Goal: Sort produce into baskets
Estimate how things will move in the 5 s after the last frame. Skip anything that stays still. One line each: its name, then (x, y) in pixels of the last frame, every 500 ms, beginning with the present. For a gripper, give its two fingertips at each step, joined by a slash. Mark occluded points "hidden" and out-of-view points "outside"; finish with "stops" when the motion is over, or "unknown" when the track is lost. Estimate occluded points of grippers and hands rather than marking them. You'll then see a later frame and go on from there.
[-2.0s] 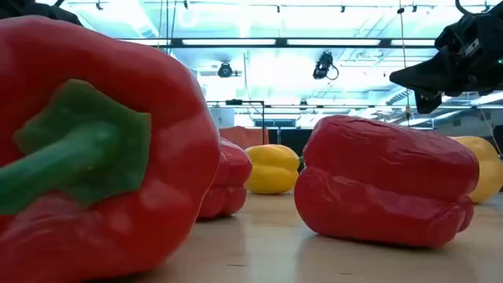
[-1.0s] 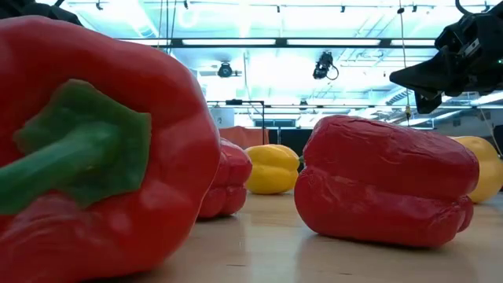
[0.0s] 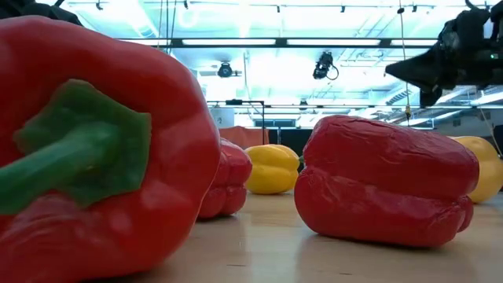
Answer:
robot's left gripper: (132, 73)/(128, 65) (134, 50)/(130, 41) (135, 59)/(134, 51) (147, 88)/(147, 81) (168, 124)/(168, 126) (194, 129)/(187, 135) (219, 77)/(222, 78) (226, 70)/(235, 72) (213, 97)/(223, 97) (211, 99)/(222, 98) (210, 100)/(223, 97)
robot's right gripper: (386, 69)/(385, 71) (382, 74)/(382, 75) (372, 64)/(370, 70) (315, 59)/(318, 64) (310, 74)/(313, 77) (306, 79)/(311, 81) (317, 74)/(322, 80) (289, 124)/(297, 127) (269, 124)/(276, 136) (265, 172)/(273, 174) (269, 120)/(275, 126)

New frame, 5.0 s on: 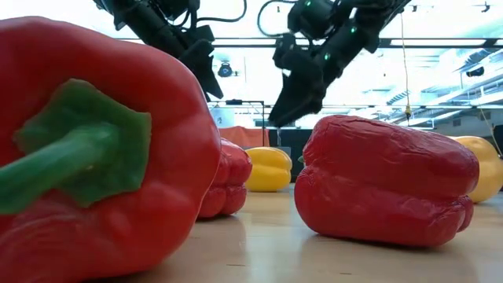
robot's left gripper: (210, 100)/(223, 97) (210, 101)/(222, 98) (208, 107)/(221, 103) (211, 103)/(224, 101) (217, 96)/(229, 95) (214, 108)/(226, 109) (215, 125)/(227, 128) (217, 122)/(230, 126) (222, 118)/(235, 121) (228, 119)/(237, 120) (228, 122)/(233, 122)
robot's right gripper: (269, 120)/(275, 126) (262, 134)/(264, 141) (255, 157)/(258, 161) (260, 163)/(261, 168) (262, 166)/(267, 170) (296, 111)/(305, 113) (317, 156)/(330, 155) (315, 150)/(332, 149) (344, 114)/(357, 122) (426, 101)/(411, 118) (461, 127)/(423, 133)

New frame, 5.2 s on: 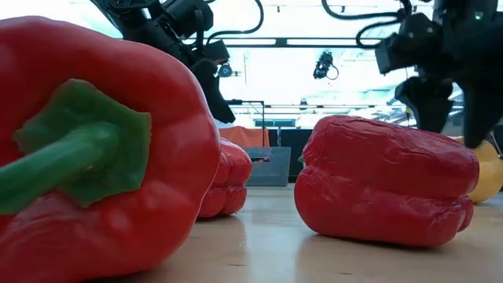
yellow bell pepper: (468, 170) (413, 138) (358, 106) hidden hidden hidden hidden hidden hidden hidden hidden
robot's left gripper: (228, 121)/(234, 121) (227, 121)/(234, 122) (227, 121)/(234, 122) (226, 121)/(233, 122) (223, 124)/(228, 127) (253, 127)/(257, 123) (245, 140)/(248, 143) (231, 136)/(231, 137) (236, 123)/(239, 119) stops
robot's right gripper: (477, 150)/(430, 151) (443, 157)/(420, 156) (350, 96)/(358, 97) (324, 134)/(341, 133) (321, 155)/(340, 153) (319, 105)/(337, 112) (323, 83)/(334, 97) (327, 116)/(333, 126) (344, 145)/(357, 143) (335, 172)/(350, 166) (274, 107)/(289, 116)

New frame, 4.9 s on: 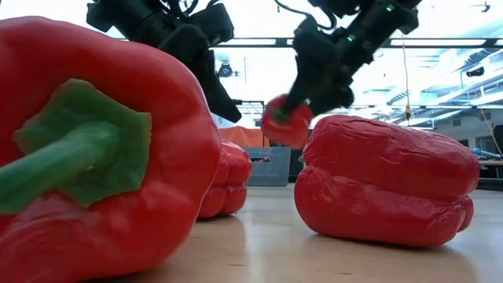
red bell pepper: (287, 121) (275, 143) (264, 165) stops
wrinkled red bell pepper: (385, 181) (385, 181) (385, 181) (385, 181) (385, 181) (385, 181) (385, 181) (388, 180) (397, 178) (359, 155) (309, 127)
robot's left gripper: (238, 119)/(240, 119) (219, 136)/(222, 136) (219, 136)/(223, 134) (220, 131)/(228, 131) (229, 121)/(239, 115) (234, 83)/(235, 52) (238, 47)/outside (236, 50)/outside (235, 51)/(246, 0) (235, 51)/(248, 2) (218, 56)/(232, 37)
robot's right gripper: (283, 112)/(297, 123) (258, 113)/(273, 114) (256, 148)/(273, 146) (269, 119)/(285, 117) (299, 97)/(309, 97) (314, 30)/(319, 59) outside/(376, 34) (441, 7)/(373, 89) (394, 143)/(341, 170) (341, 197)/(327, 195) (258, 102)/(269, 107)

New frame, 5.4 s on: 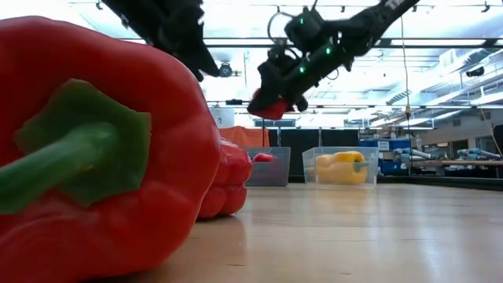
wrinkled red bell pepper: (269, 104) (260, 143) (255, 167) (255, 167) (255, 167) hidden hidden hidden (255, 167) stops
wrinkled red bell pepper: (209, 178) (209, 178) (209, 178) (209, 178) (216, 177) (232, 175) (237, 172) (232, 153) (234, 98) (263, 133) (275, 148)
robot's left gripper: (203, 80)/(219, 76) (202, 115)/(217, 112) (197, 119)/(206, 115) (189, 106)/(177, 93) (180, 133)/(148, 131) (195, 158)/(169, 171) (207, 147)/(190, 154) (213, 94)/(209, 77) (193, 87)/(193, 80) (182, 105)/(185, 106) (178, 105)/(184, 104)
robot's right gripper: (247, 109)/(259, 115) (243, 144)/(257, 147) (241, 107)/(255, 115) (233, 72)/(247, 95) (211, 58)/(237, 102) (192, 113)/(232, 154) (226, 165)/(252, 177) (222, 146)/(239, 161) (229, 91)/(243, 100) (267, 134)/(279, 136) (262, 135)/(280, 138)

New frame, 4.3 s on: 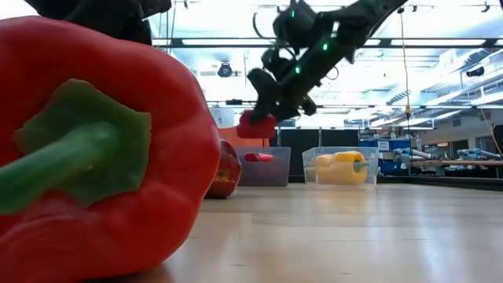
wrinkled red bell pepper: (256, 126) (274, 144) (276, 155) (277, 167) (277, 167) hidden hidden hidden hidden hidden hidden
red bell pepper with green stem: (79, 151) (79, 151) (79, 151) (79, 151) (79, 151) (201, 160) (276, 164) (309, 166) stops
robot's left gripper: (184, 103)/(187, 102) (182, 104)/(187, 105) (166, 105)/(172, 102) (148, 91)/(131, 72) (107, 98)/outside (175, 152)/(105, 166) (231, 147)/(251, 145) (240, 138)/(262, 136) (245, 132)/(268, 128) (246, 136)/(267, 131) (241, 140)/(261, 139)
robot's right gripper: (250, 121)/(263, 124) (266, 137)/(280, 139) (257, 126)/(277, 129) (242, 87)/(256, 105) outside/(247, 45) (241, 55)/(246, 118) (251, 89)/(272, 123) (305, 85)/(319, 115) (316, 98)/(305, 119) (297, 88)/(285, 113) (298, 91)/(288, 117)

